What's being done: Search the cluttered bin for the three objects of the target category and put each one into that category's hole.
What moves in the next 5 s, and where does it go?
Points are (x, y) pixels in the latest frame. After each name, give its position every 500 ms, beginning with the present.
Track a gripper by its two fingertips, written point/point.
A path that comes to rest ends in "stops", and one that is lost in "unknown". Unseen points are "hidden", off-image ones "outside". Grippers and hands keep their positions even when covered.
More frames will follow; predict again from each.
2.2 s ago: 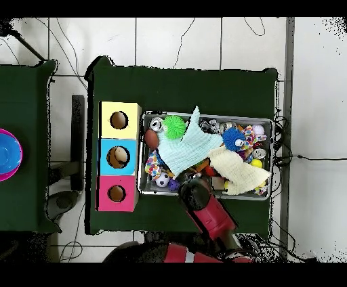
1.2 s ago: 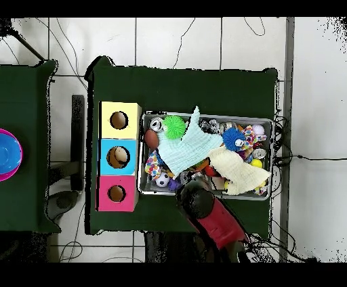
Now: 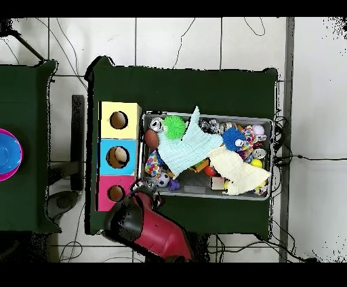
crushed silver can: (148, 184) (131, 190) (137, 187) (128, 191) (121, 191) (123, 184) (127, 178) (131, 173) (129, 170) (125, 171) (125, 171)
gripper: (153, 181)/(160, 188) (131, 188)/(139, 194) (141, 184)/(147, 189) (131, 190)/(136, 194) (125, 188)/(131, 192) (125, 182)/(132, 186) (133, 174)/(139, 179) (136, 171)/(142, 176) (133, 167)/(139, 172) stops

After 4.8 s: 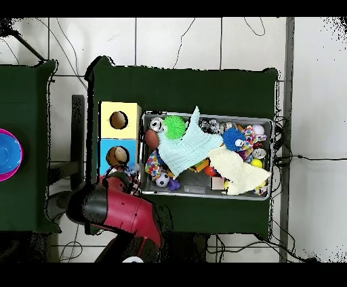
crushed silver can: (125, 171) (125, 171) (126, 173) (130, 167) (135, 162) (128, 165) (123, 167) (118, 167) (118, 163) (119, 158) (119, 156)
gripper: (133, 169)/(139, 173) (132, 168)/(138, 172) (127, 171)/(133, 176) (133, 165)/(139, 170) (137, 159)/(143, 163) (130, 163)/(136, 168) (127, 164)/(133, 168) (120, 166)/(126, 169) (121, 163)/(127, 167) (123, 156)/(129, 160) (119, 153)/(128, 159)

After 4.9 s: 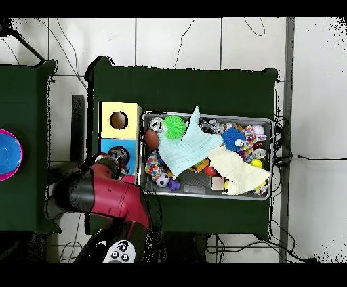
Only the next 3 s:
gripper: (120, 154)/(127, 158) (121, 152)/(130, 158) (122, 151)/(132, 157) (126, 149)/(136, 156) (161, 156)/(169, 163) (172, 173)/(181, 179) (181, 205)/(190, 209)

